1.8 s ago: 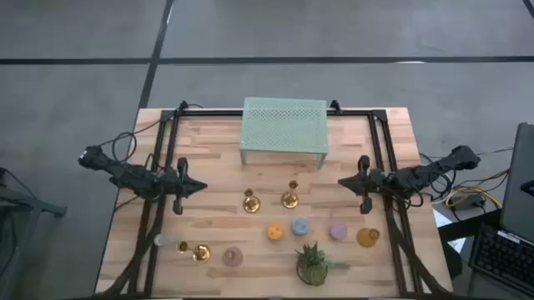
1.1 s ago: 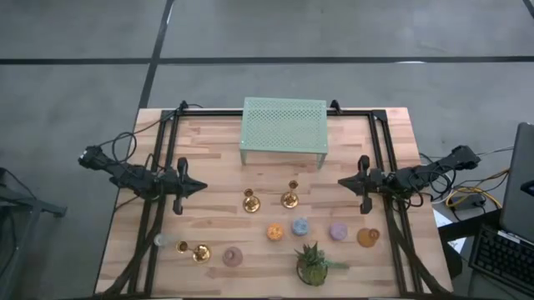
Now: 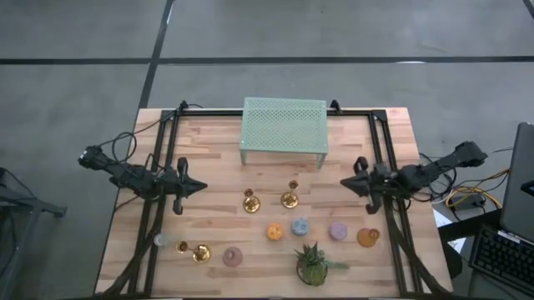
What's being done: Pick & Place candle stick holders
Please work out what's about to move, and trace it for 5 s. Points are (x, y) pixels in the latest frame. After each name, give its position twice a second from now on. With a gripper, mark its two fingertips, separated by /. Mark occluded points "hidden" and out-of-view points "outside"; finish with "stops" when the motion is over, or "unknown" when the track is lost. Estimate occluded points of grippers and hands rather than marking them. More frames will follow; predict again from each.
tall brass candlestick holder: (290, 196) (290, 196) (290, 196) (290, 195) (290, 194) (292, 190) (310, 139) (315, 118) (316, 106) (316, 96) (316, 97)
robot's right gripper: (340, 182)/(340, 182) (320, 192)/(320, 189) (296, 200)/(298, 190) (288, 191)/(290, 184) (288, 189)/(289, 187) (289, 186)/(289, 185) (312, 131)/(313, 130) (321, 94)/(321, 94) (311, 89)/(312, 88) (316, 87)/(317, 87) (317, 86)/(318, 86)

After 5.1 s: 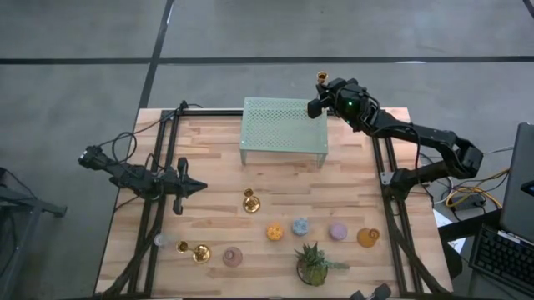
robot's right gripper: (317, 86)/(318, 86) (315, 92)/(318, 90) (319, 107)/(326, 102) (303, 153)/(305, 144) (280, 197)/(279, 184) (256, 205)/(255, 187) (247, 203)/(247, 186) (247, 200)/(247, 186) (247, 198)/(247, 188) (247, 196)/(247, 190) (251, 199)/(252, 191)

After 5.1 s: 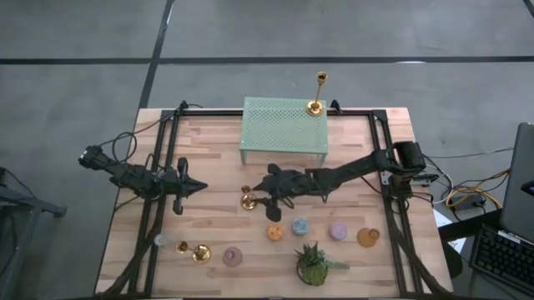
short brass candlestick holder: (249, 199) (249, 199) (249, 199) (249, 200) (256, 184) (274, 140) (285, 111) (287, 104) stops
robot's right gripper: (251, 200)/(252, 190) (248, 201)/(250, 189) (242, 200)/(243, 190) (243, 196)/(243, 194) (246, 189)/(246, 188) (272, 138)/(272, 137) (288, 102)/(289, 102) (285, 95)/(286, 95) stops

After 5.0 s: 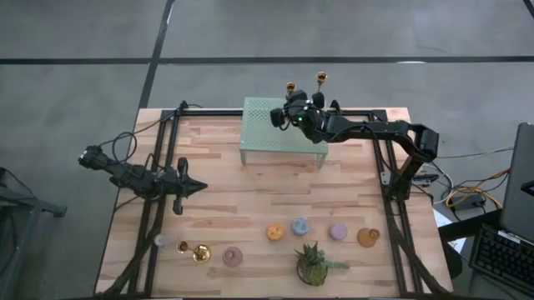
robot's right gripper: (287, 97)/(290, 96) (287, 111)/(293, 107) (286, 121)/(289, 119) (289, 124)/(289, 124) (292, 120)/(292, 120) (291, 118)/(291, 118) (291, 121)/(291, 120) (296, 153)/(296, 153) (327, 192)/(327, 192) (361, 220)/(364, 215) (373, 229)/(382, 219)

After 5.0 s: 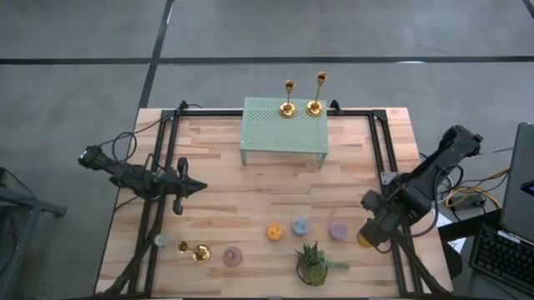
amber glass candle holder: (368, 238) (368, 238) (368, 238) (368, 238) (368, 238) (355, 218) (338, 193) (325, 149) (315, 129) stops
robot's right gripper: (373, 229)/(382, 219) (371, 239)/(381, 228) (369, 244)/(377, 233) (368, 242)/(375, 234) (369, 241)/(374, 234) (367, 229)/(372, 222) (343, 195)/(348, 188) (329, 145)/(336, 140) (319, 129)/(326, 125) (315, 125)/(322, 119) (316, 125)/(323, 119)

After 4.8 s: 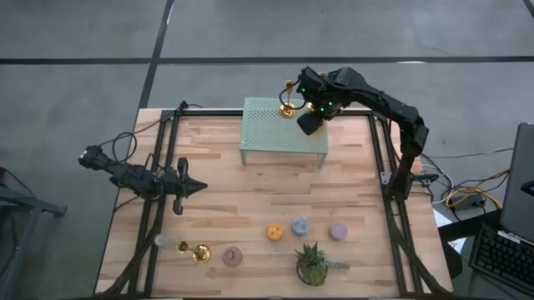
robot's right gripper: (315, 124)/(322, 119) (314, 125)/(321, 119) (314, 125)/(321, 119) (312, 125)/(321, 117) (318, 120)/(328, 111) (325, 131)/(328, 127) (320, 142)/(320, 142) (319, 131)/(319, 131) (316, 127)/(316, 127) (316, 124)/(316, 124) (315, 121)/(315, 121)

